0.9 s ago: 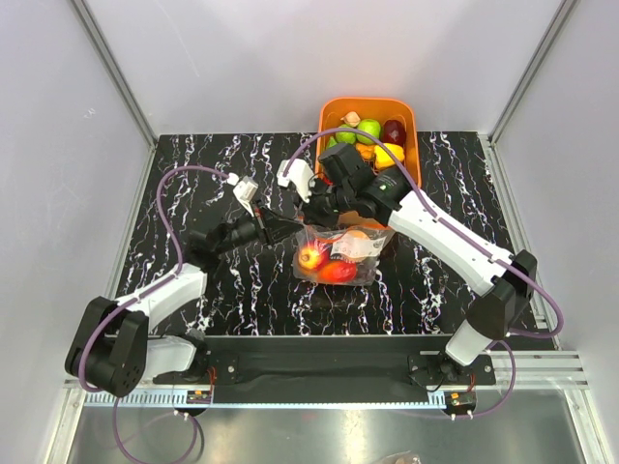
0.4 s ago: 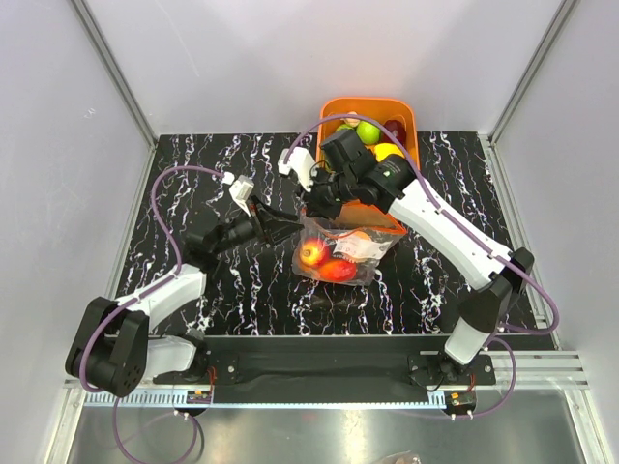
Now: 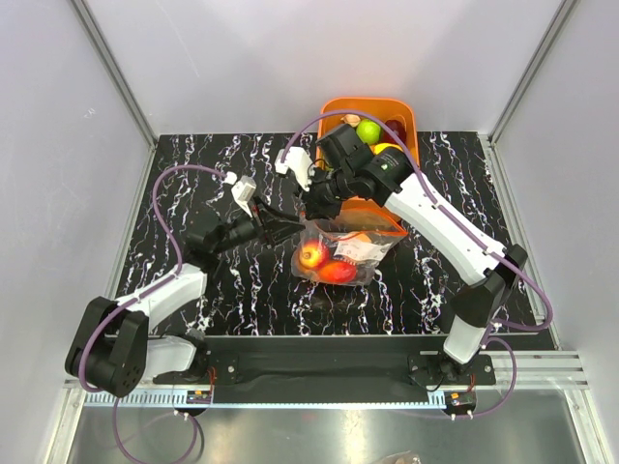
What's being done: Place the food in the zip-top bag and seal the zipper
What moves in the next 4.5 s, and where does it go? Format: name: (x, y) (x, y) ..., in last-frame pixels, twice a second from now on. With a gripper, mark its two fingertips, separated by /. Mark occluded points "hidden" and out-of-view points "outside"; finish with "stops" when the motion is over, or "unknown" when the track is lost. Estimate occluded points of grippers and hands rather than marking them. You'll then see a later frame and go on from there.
clear zip-top bag with orange zipper, filled with fruit: (343, 249) (342, 249) (340, 249) (333, 250) (324, 246) (300, 235) (284, 230) (272, 248) (264, 272) (262, 286)
robot's left gripper: (301, 218)/(304, 224) (307, 220)/(307, 220) (305, 219)/(305, 219) (297, 219)/(297, 219) (284, 209)/(284, 209) (262, 194)/(262, 194) (241, 191)/(241, 191) (220, 190)/(240, 184) (205, 191)/(232, 185) (203, 231)/(233, 231)
robot's right gripper: (308, 215)/(308, 214) (307, 218)/(307, 217) (307, 217)/(307, 216) (312, 223)/(312, 222) (322, 221)/(322, 220) (333, 222)/(333, 221) (336, 226)/(337, 225) (331, 231)/(348, 205) (331, 226)/(360, 206) (355, 241)/(385, 229)

